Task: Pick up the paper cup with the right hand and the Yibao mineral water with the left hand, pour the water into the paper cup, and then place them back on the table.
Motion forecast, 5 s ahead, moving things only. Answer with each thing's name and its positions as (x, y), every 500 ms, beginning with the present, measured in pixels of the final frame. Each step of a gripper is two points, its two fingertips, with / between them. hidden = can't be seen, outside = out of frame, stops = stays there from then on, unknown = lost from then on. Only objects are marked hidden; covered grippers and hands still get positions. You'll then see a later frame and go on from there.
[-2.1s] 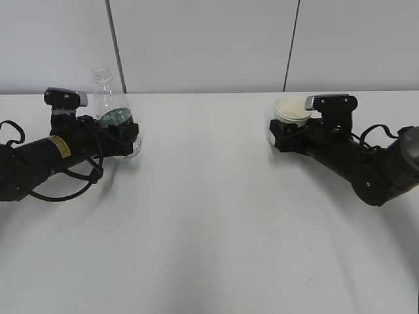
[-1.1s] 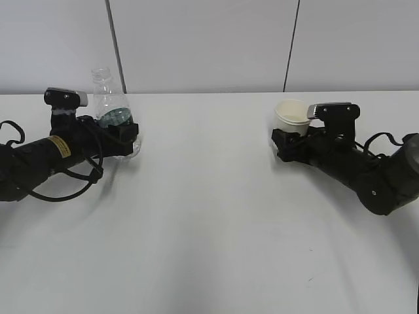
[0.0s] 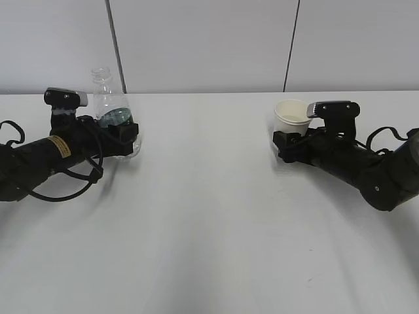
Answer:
robot's left gripper: (123, 125)/(136, 129) (123, 125)/(136, 129) (123, 125)/(136, 129) (123, 125)/(136, 129) (123, 125)/(136, 129) (123, 125)/(136, 129) (119, 125)/(141, 130) (111, 97)/(135, 103) (95, 64)/(122, 71) (47, 34)/(80, 37) outside/(33, 77)
robot's right gripper: (277, 138)/(302, 135) (275, 138)/(301, 135) (274, 140)/(301, 136) (275, 143)/(300, 140) (280, 149)/(305, 147) (293, 141)/(322, 137) (300, 132)/(330, 127) (307, 123)/(339, 117) (314, 91)/(348, 81) (331, 42)/(368, 40) (366, 13)/(407, 12)

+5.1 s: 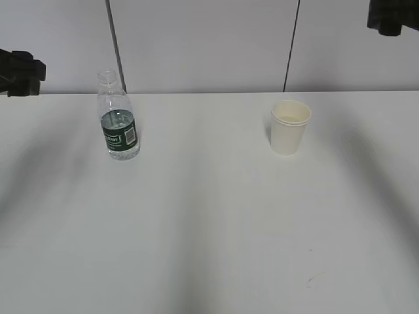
robot's left gripper: outside/(29, 85) outside/(29, 124) outside/(15, 161) outside/(21, 158) outside outside stops
robot's right gripper: (373, 18)/(414, 18) (391, 63)/outside (414, 96)/outside (411, 98)/outside outside outside stops

